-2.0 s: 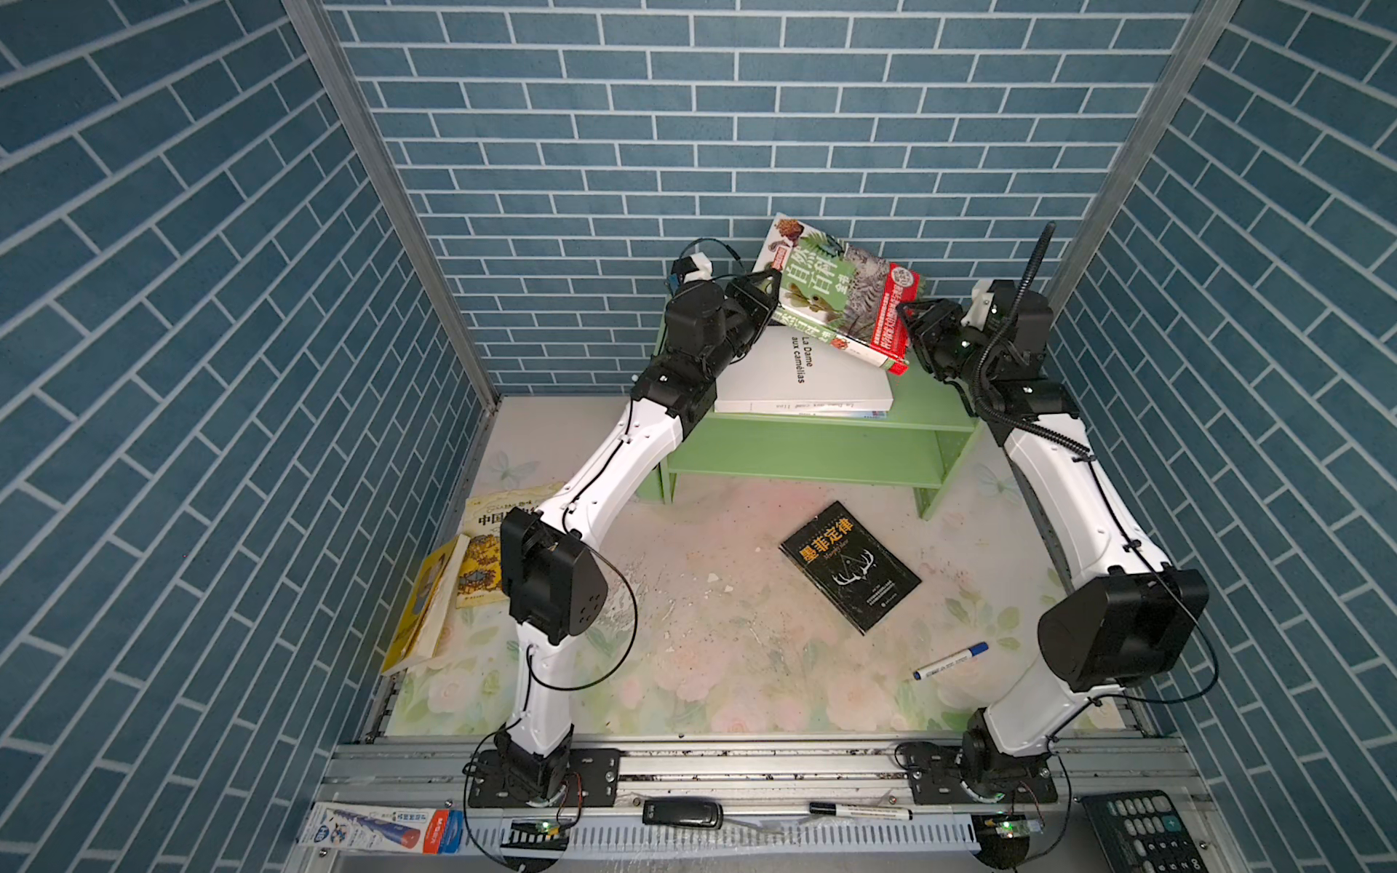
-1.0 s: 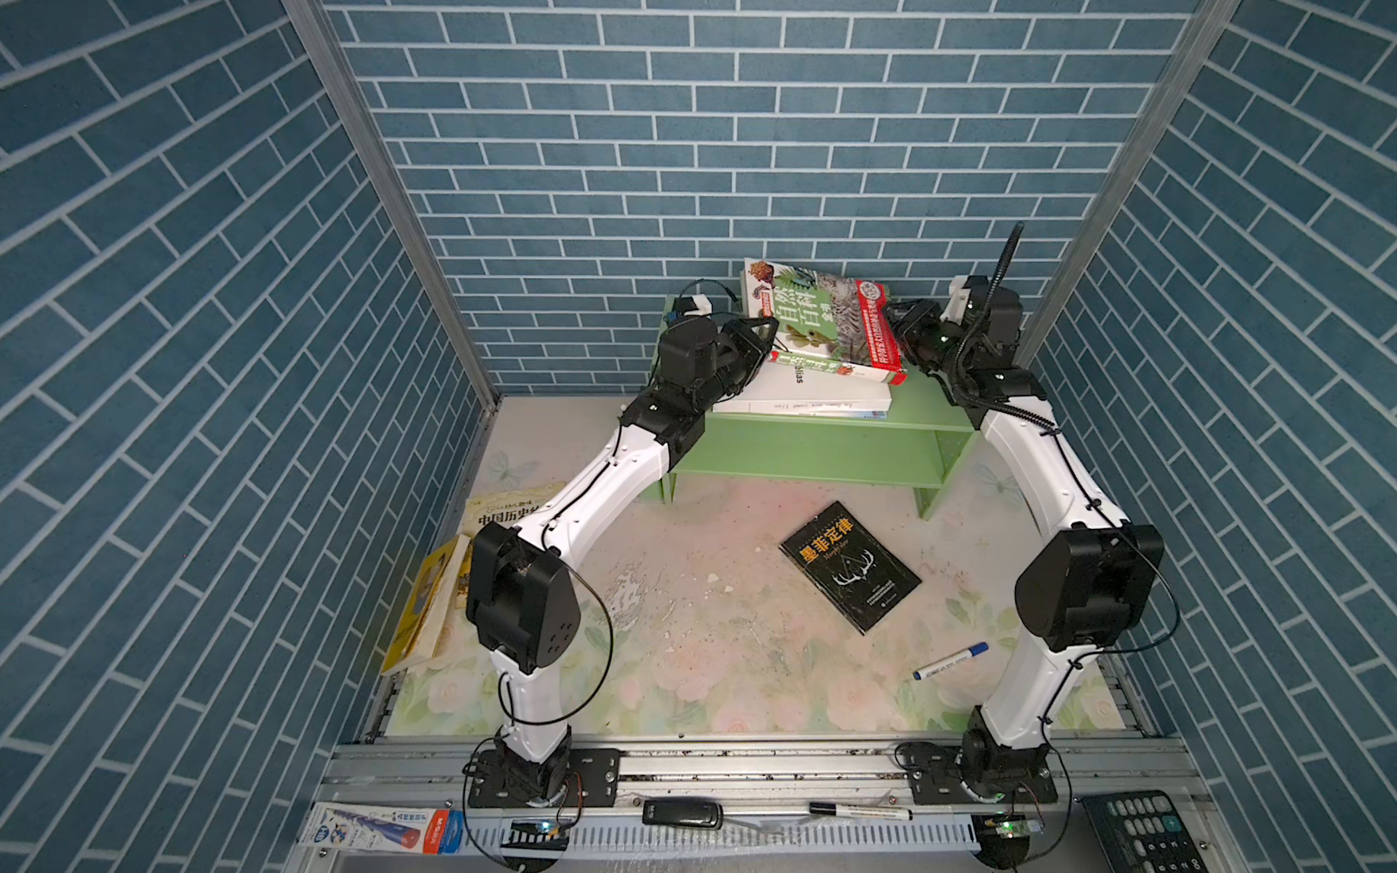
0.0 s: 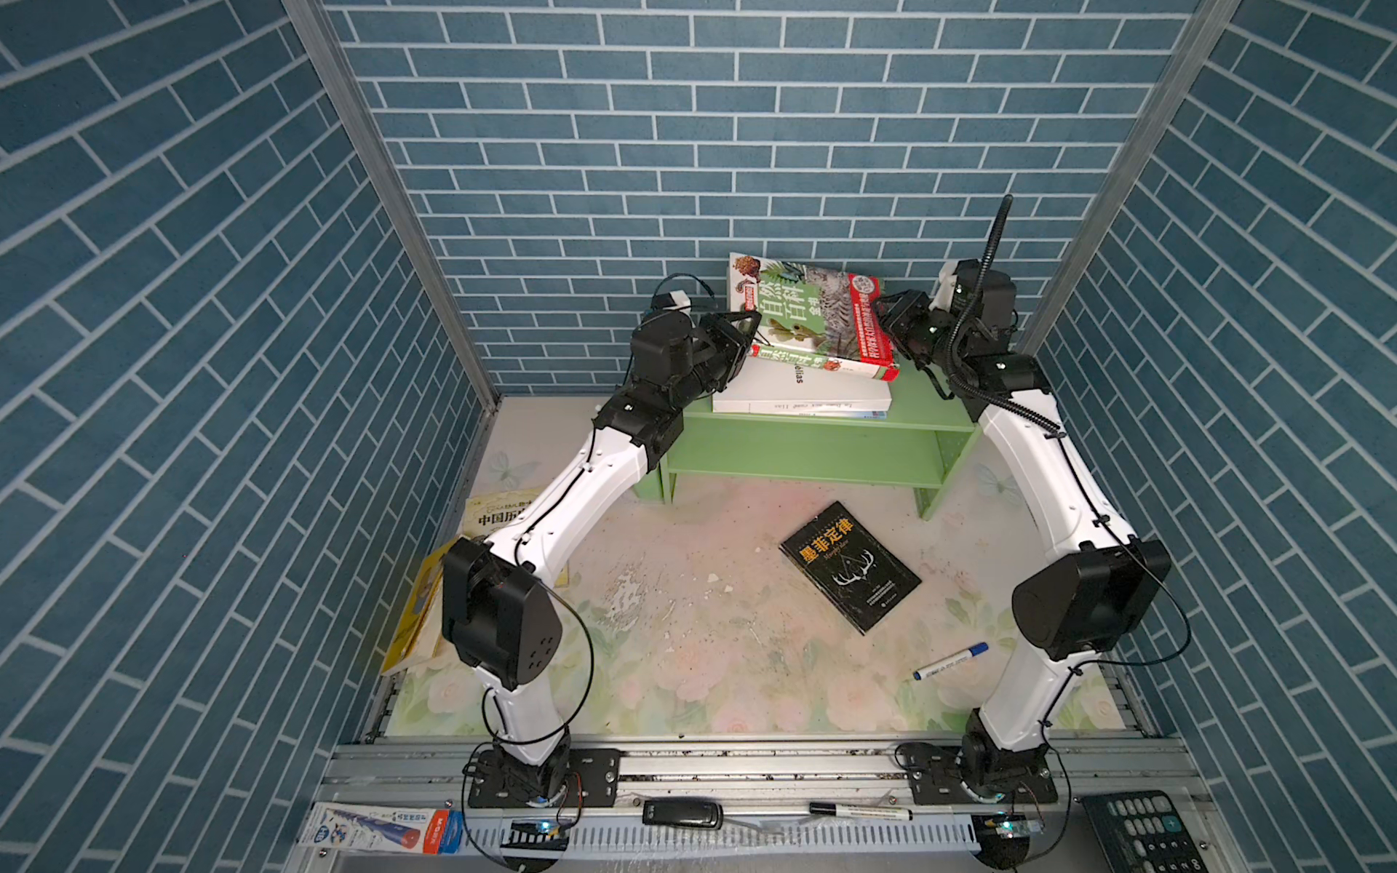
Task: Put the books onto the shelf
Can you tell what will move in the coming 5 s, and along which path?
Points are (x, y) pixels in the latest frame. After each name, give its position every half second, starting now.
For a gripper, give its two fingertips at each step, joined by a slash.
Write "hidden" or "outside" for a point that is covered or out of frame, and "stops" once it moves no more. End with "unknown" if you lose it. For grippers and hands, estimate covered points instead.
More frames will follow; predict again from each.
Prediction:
green and red book: (810, 316) (808, 330) (806, 336) (806, 336) (806, 337) (802, 339) (793, 342) stops
robot's left gripper: (756, 329)/(762, 316) (755, 340)/(761, 326) (753, 349)/(758, 336) (751, 351)/(756, 337) (751, 353)/(756, 340) (750, 356)/(755, 343) (753, 381)/(769, 355) (731, 363)/(761, 336) (735, 374)/(776, 347) (715, 375)/(766, 360) (705, 368)/(758, 360)
robot's right gripper: (869, 301)/(880, 316) (867, 311)/(880, 325) (863, 320)/(876, 333) (861, 318)/(874, 331) (861, 323)/(875, 335) (857, 329)/(870, 340) (851, 329)/(865, 338) (839, 333)/(854, 342) (846, 332)/(861, 341) stops

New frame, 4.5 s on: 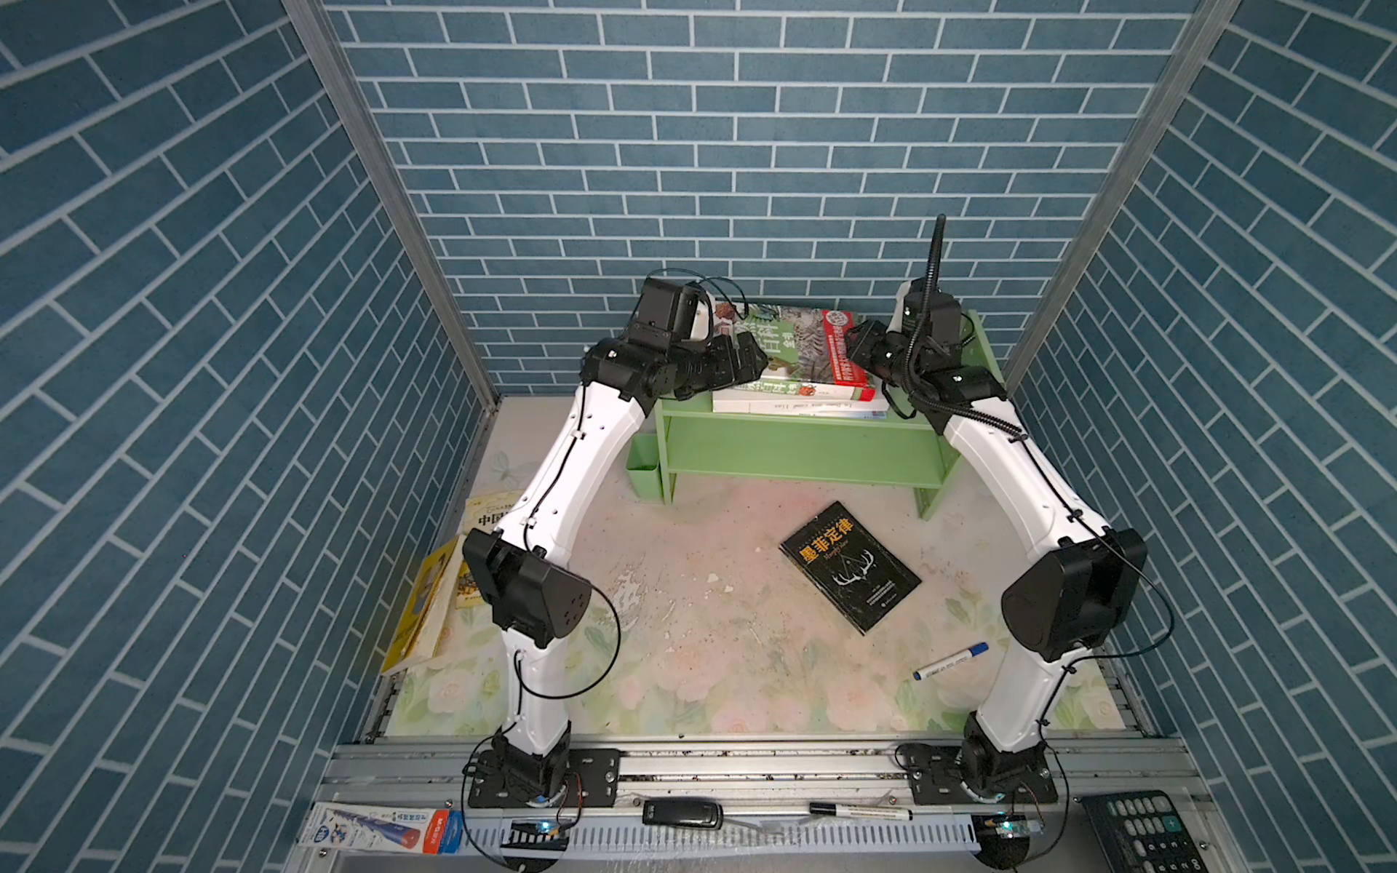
green and red book: (792, 351) (791, 352) (790, 354) (792, 354) (795, 351) (799, 335) (804, 319) (808, 321) (813, 320) (812, 328) (810, 337)
robot's left gripper: (715, 375)/(766, 360) (705, 368)/(758, 360) (711, 371)/(762, 360) (714, 370)/(764, 357) (718, 367)/(768, 354) (721, 356)/(770, 341) (729, 351)/(777, 334) (735, 350)/(781, 333) stops
robot's right gripper: (846, 332)/(862, 341) (845, 330)/(866, 341) (839, 326)/(864, 337) (840, 335)/(868, 347) (844, 334)/(867, 345) (848, 313)/(871, 323) (854, 312)/(879, 323) (861, 302)/(887, 313) (865, 309)/(890, 320) (865, 313)/(891, 324) (859, 326)/(885, 337)

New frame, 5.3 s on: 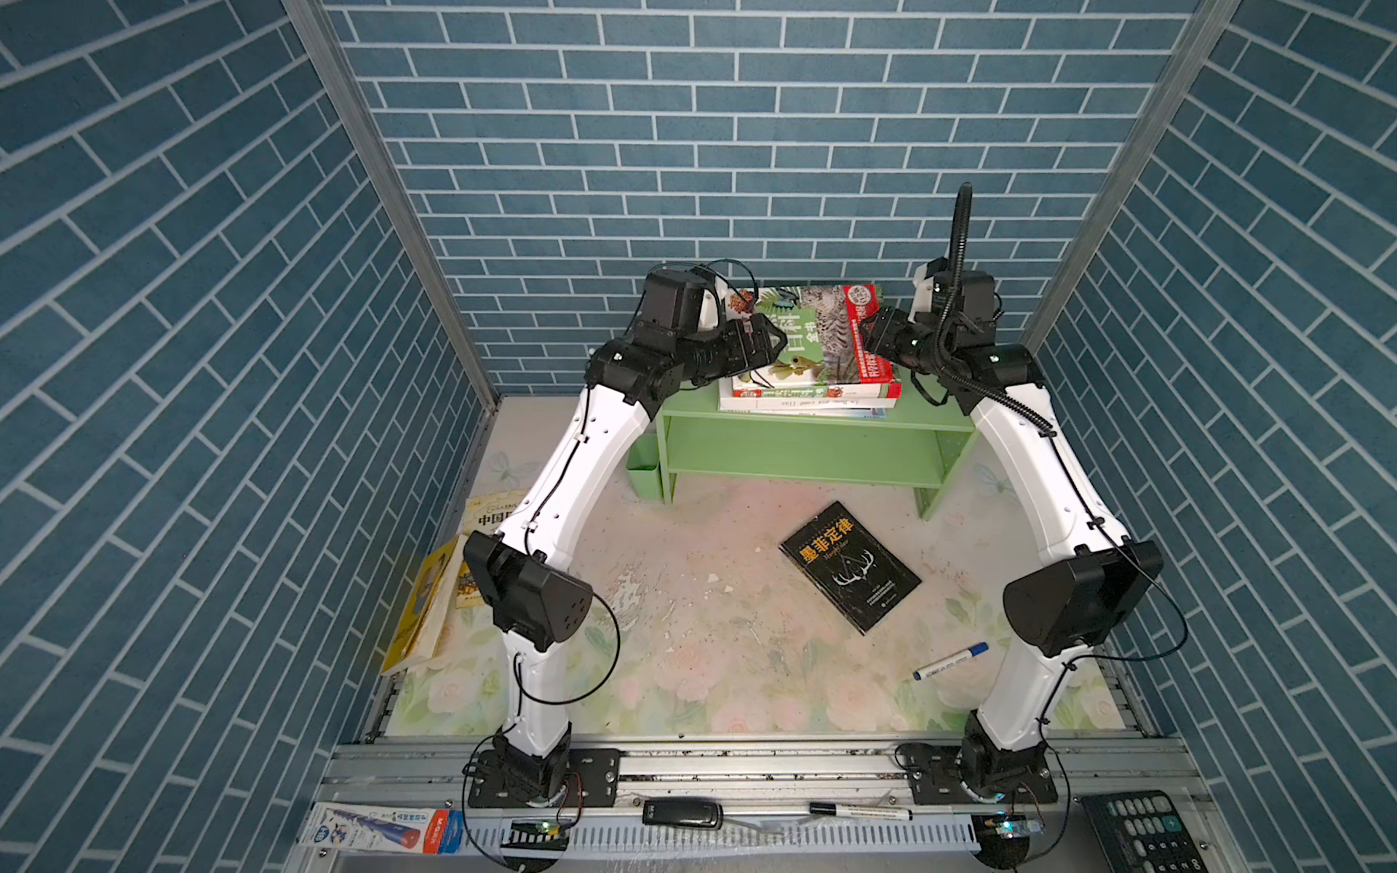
robot's left gripper: (739, 356)/(788, 339) (739, 354)/(786, 336) (737, 356)/(784, 338) (729, 354)/(778, 338) (708, 342)/(759, 327) (722, 354)/(769, 338) (730, 357)/(777, 341) (726, 365)/(775, 348) (725, 369)/(774, 351) (730, 368)/(778, 349) (733, 360)/(781, 341)

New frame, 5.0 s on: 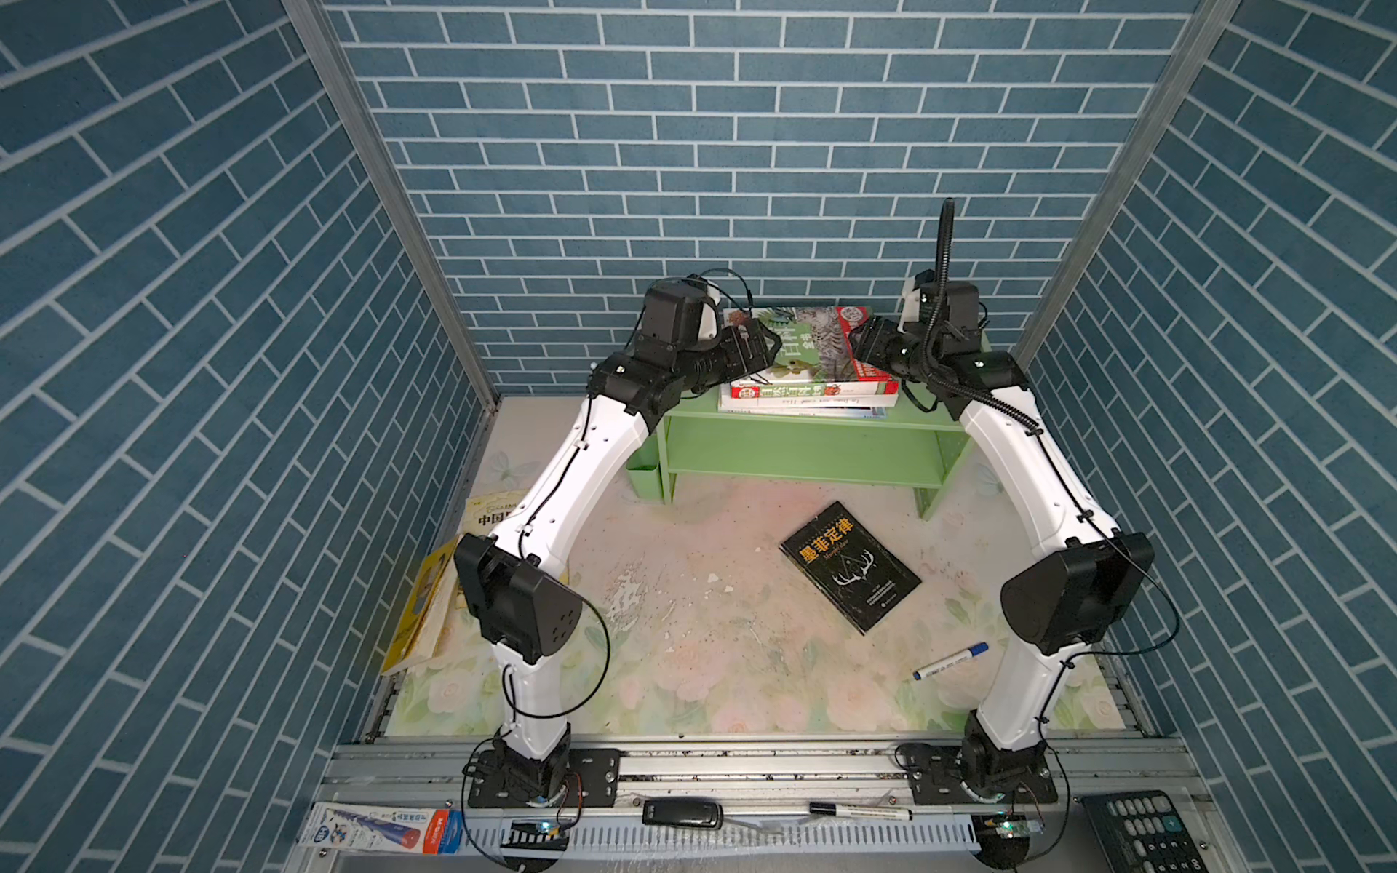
black book with antlers: (851, 567) (851, 567) (851, 567) (851, 567) (851, 567) (851, 567) (842, 569) (829, 572) (814, 575) (795, 579) (785, 576)
robot's left gripper: (733, 361)/(781, 341) (734, 352)/(782, 332) (730, 361)/(778, 341) (692, 353)/(740, 340) (691, 500)/(740, 501) (701, 572)/(751, 562) (736, 579)/(782, 565) (752, 587)/(795, 570) (748, 597)/(789, 575) (734, 600)/(772, 575) (746, 595)/(781, 568)
robot's right gripper: (849, 334)/(879, 347) (849, 333)/(879, 345) (847, 332)/(880, 346) (874, 336)/(916, 350) (899, 473)/(941, 482) (869, 564)/(913, 575) (857, 543)/(897, 552) (845, 542)/(878, 550) (804, 557)/(833, 566) (802, 557)/(825, 564) (801, 553)/(813, 556)

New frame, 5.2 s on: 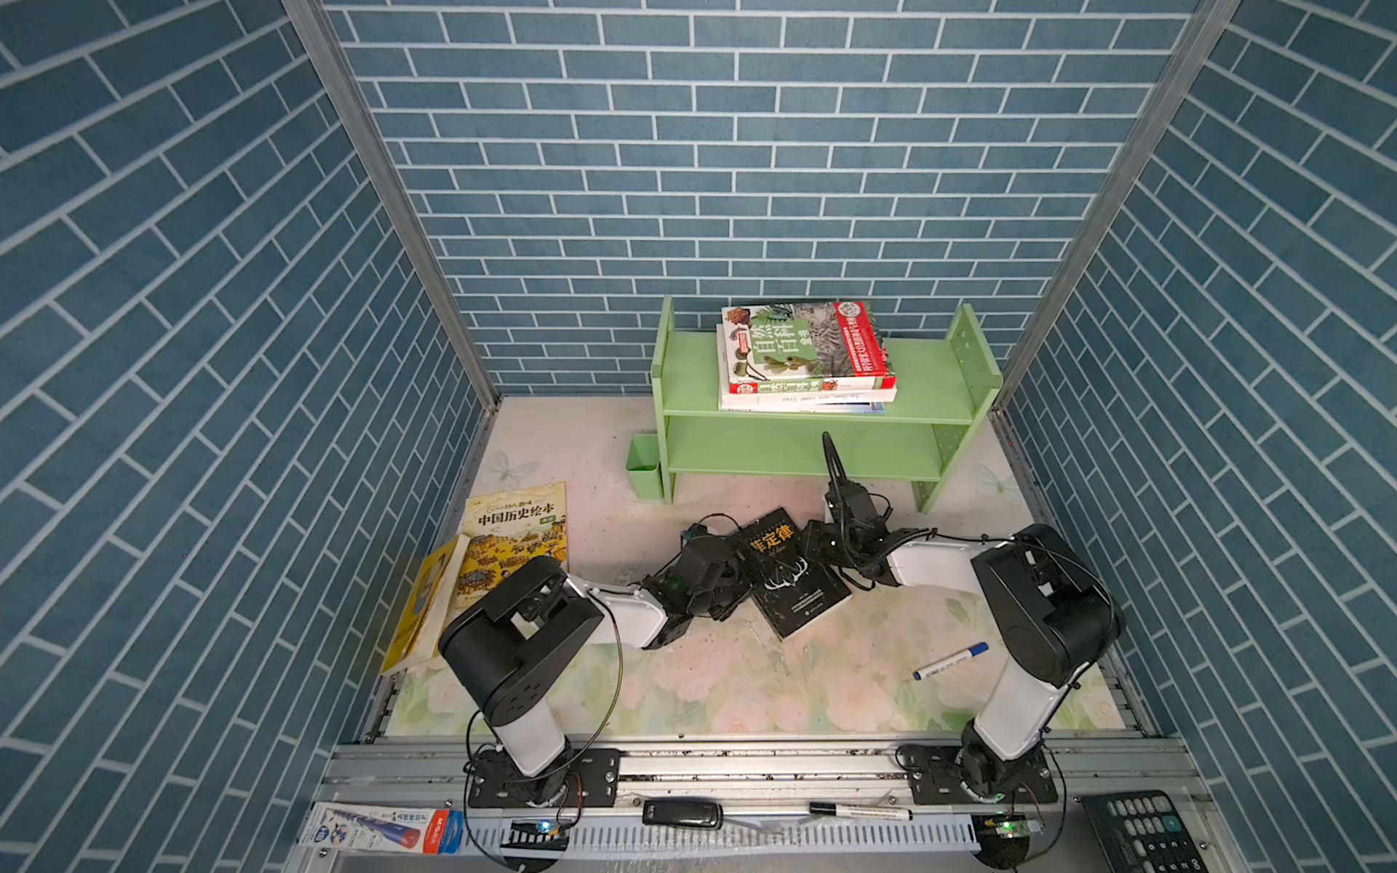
black book with antlers: (784, 572) (779, 554) (764, 551) (761, 556) (757, 561) (767, 458) (777, 355) (774, 285) (774, 279) (769, 283) (774, 293)
robot's left gripper: (747, 590)/(776, 563) (746, 566)/(767, 540) (755, 558)/(770, 532) (748, 580)/(756, 569) (752, 576)/(758, 573) (726, 538)/(733, 541) (755, 407)/(763, 410) (767, 315)/(774, 312) (768, 305)/(774, 301) (768, 313)/(773, 309) (742, 330)/(771, 312)
robot's right gripper: (796, 544)/(808, 547) (790, 538)/(800, 541) (772, 544)/(783, 547) (770, 546)/(780, 549) (761, 541)/(786, 548) (821, 460)/(858, 458) (843, 423)/(860, 415) (823, 394)/(821, 391) (805, 348)/(797, 351) (787, 330)/(782, 332) (788, 335)/(786, 337)

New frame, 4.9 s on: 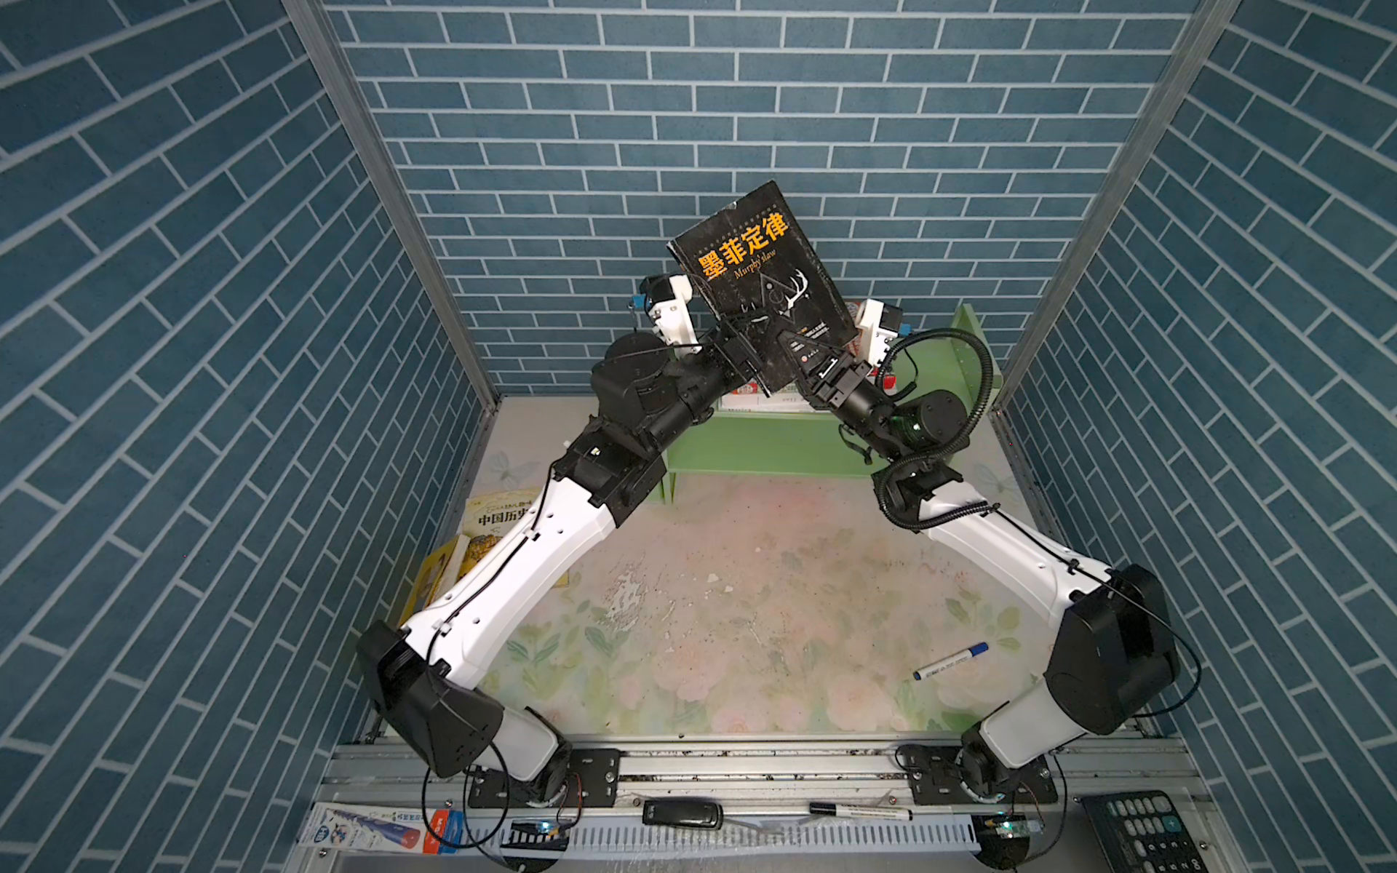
black book with antlers: (764, 288) (812, 312) (819, 330) (817, 328) (812, 322) (805, 311) (793, 285) (812, 308) stops
robot's left gripper: (755, 323)/(774, 310) (642, 343)/(675, 313) (699, 348)/(718, 328) (716, 345)/(729, 328) (738, 335)/(743, 330) (739, 331)/(741, 327) (741, 305)/(746, 300) (771, 327)/(776, 322) stops
robot's right gripper: (784, 332)/(782, 334) (836, 345)/(834, 348) (851, 362)/(849, 365) (854, 361)/(851, 364) (848, 351)/(845, 354) (850, 331)/(842, 344) (862, 313)/(870, 340) (904, 315)/(933, 333) (900, 321)/(931, 338) stops

